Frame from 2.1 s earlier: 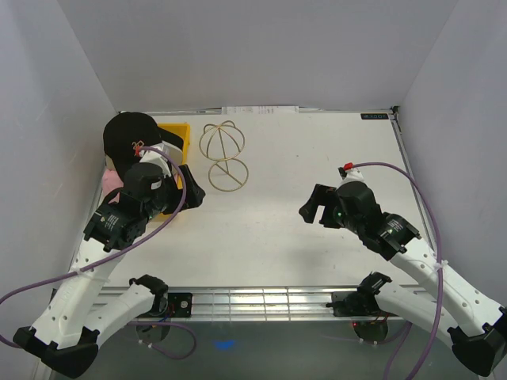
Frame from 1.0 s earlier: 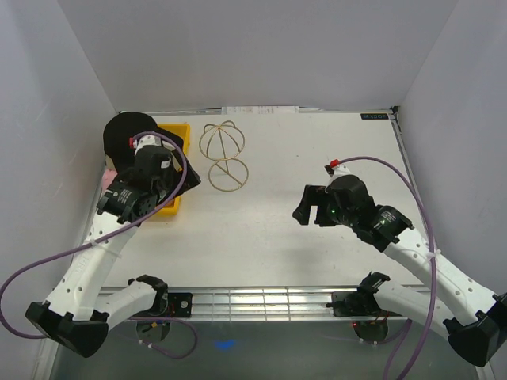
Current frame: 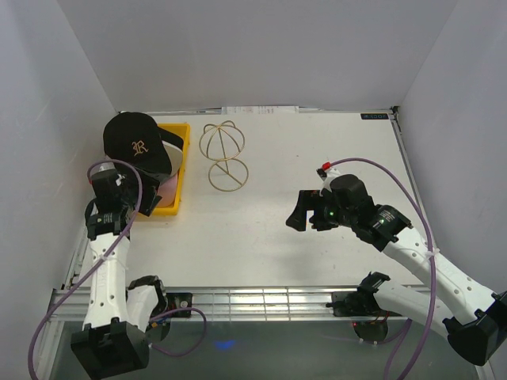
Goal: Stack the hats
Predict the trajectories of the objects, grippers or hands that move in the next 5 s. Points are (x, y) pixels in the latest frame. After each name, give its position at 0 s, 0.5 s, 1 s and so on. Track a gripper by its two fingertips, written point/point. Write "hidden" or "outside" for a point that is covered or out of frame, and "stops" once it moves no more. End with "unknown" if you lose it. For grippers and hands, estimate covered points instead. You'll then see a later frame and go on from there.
robot's left gripper: (160, 195)/(167, 175) (155, 191)/(157, 172) (153, 193)/(153, 176) (151, 189)/(150, 173) (152, 189)/(150, 174) (152, 184)/(150, 171) (152, 185)/(149, 172) (151, 182)/(149, 171) (151, 180)/(149, 171) (149, 175)/(148, 170) (146, 166)/(146, 163)

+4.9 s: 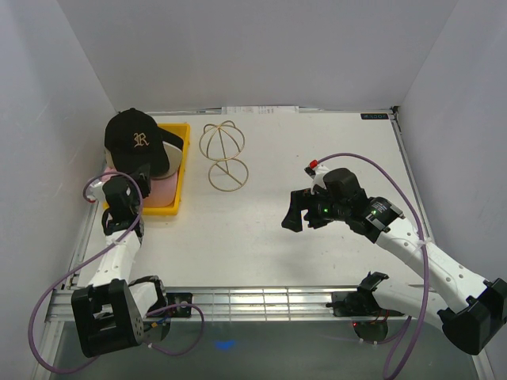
black cap with gold R: (136, 142) (135, 139) (128, 117) (123, 95) (163, 71) (204, 91) (211, 114) (216, 129) (218, 140) (218, 148) (219, 152)
robot's left gripper: (147, 168)/(146, 165) (143, 159)/(143, 157) (136, 141)/(136, 140) (133, 120)/(133, 119) (165, 100)/(164, 99) (200, 120)/(200, 120) (209, 144)/(208, 143) (213, 157)/(213, 156) (214, 167)/(214, 166) (214, 176)/(214, 176) (214, 179)/(214, 178)
robot's right gripper: (282, 224)/(302, 218) (282, 224)/(302, 218) (281, 223)/(300, 218) (280, 223)/(300, 217) (279, 221)/(298, 215) (280, 220)/(300, 215) (282, 223)/(302, 218) (284, 227)/(304, 222) (286, 230)/(305, 225) stops

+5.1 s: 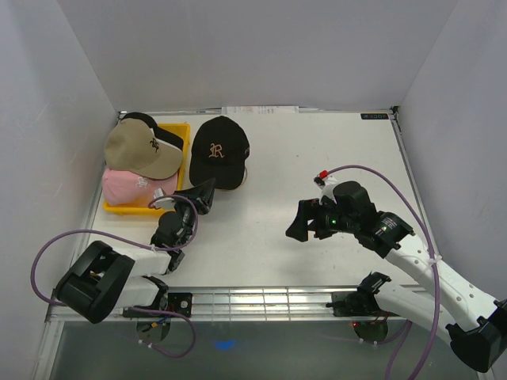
robot's left gripper: (214, 179)/(214, 178) (214, 183)/(213, 181) (217, 191)/(215, 186) (218, 195)/(216, 189) (217, 206)/(216, 200) (211, 189)/(212, 181) (170, 176)/(173, 162) (164, 194)/(168, 169) (158, 186)/(162, 166) (153, 181)/(158, 162) (156, 184)/(161, 166)

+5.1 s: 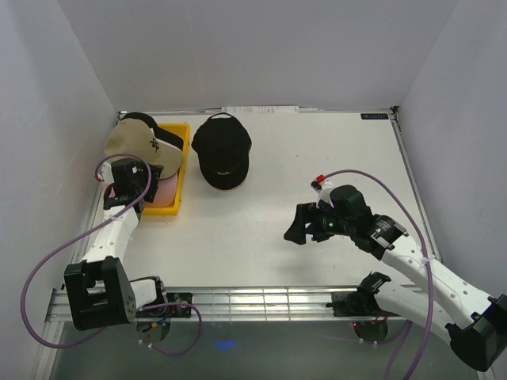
tan cap with black R: (140, 150) (140, 150) (140, 150) (140, 150) (141, 143) (139, 132) (135, 109) (144, 79) (172, 63) (192, 77) (203, 85)
robot's left gripper: (155, 185)/(161, 167) (154, 181)/(159, 163) (154, 178)/(158, 161) (157, 177)/(161, 163) (158, 165)/(159, 162) (156, 151)/(157, 150) (150, 123)/(150, 122) (153, 93)/(153, 92) (168, 91)/(168, 91) (178, 109)/(178, 108) (189, 113)/(189, 113)
robot's right gripper: (284, 236)/(303, 231) (284, 236)/(303, 231) (284, 236)/(303, 231) (285, 235)/(304, 231) (285, 235)/(304, 231) (285, 236)/(304, 231) (285, 236)/(304, 231) (281, 225)/(301, 220) (259, 169)/(275, 165) (246, 121)/(249, 126) (238, 112)/(240, 121)

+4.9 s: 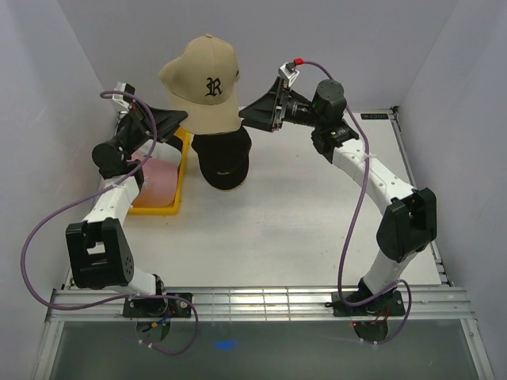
tan cap with black R: (202, 85) (212, 90) (217, 106) (220, 117) (222, 127) (221, 136) (220, 145) (221, 152) (222, 155) (221, 152) (223, 158)
robot's left gripper: (187, 113)/(187, 112) (197, 118)/(196, 118) (201, 134)/(200, 133) (202, 142)/(201, 141) (202, 150)/(202, 150) (202, 158)/(202, 158) (203, 167)/(203, 167) (205, 177)/(205, 176) (205, 178)/(205, 178) (204, 175)/(204, 174) (206, 183)/(206, 182)
robot's right gripper: (239, 113)/(241, 121) (237, 111)/(239, 120) (243, 130)/(244, 132) (244, 140)/(244, 142) (243, 149)/(244, 151) (243, 159)/(244, 160) (243, 167)/(244, 169) (244, 177)/(245, 178) (245, 179)/(245, 180) (244, 176)/(245, 176) (246, 185)/(247, 185)

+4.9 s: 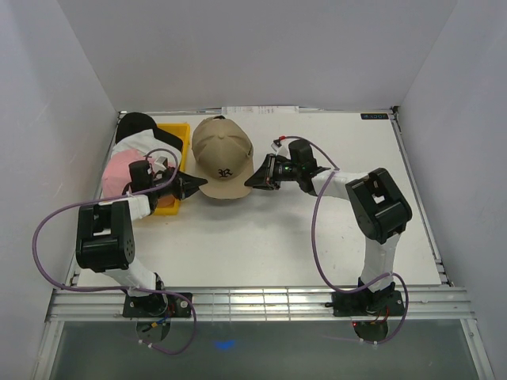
pink cap with white logo: (140, 180) (140, 180) (139, 179) (139, 178) (139, 178) (139, 178) (140, 179) (140, 179) (140, 179) (140, 179) (139, 169)
robot's left gripper: (206, 182)/(206, 181) (206, 185)/(206, 184) (204, 190)/(206, 184) (200, 192)/(204, 181) (200, 194)/(203, 184) (197, 181)/(201, 170) (141, 162)/(148, 149) (121, 188)/(128, 168) (121, 187)/(127, 173) (125, 179)/(125, 179) (117, 161)/(117, 161)
robot's right gripper: (246, 185)/(247, 185) (246, 186)/(247, 187) (246, 186)/(247, 187) (249, 189)/(252, 191) (251, 196)/(258, 200) (253, 194)/(262, 199) (260, 194)/(271, 197) (270, 209)/(282, 211) stops

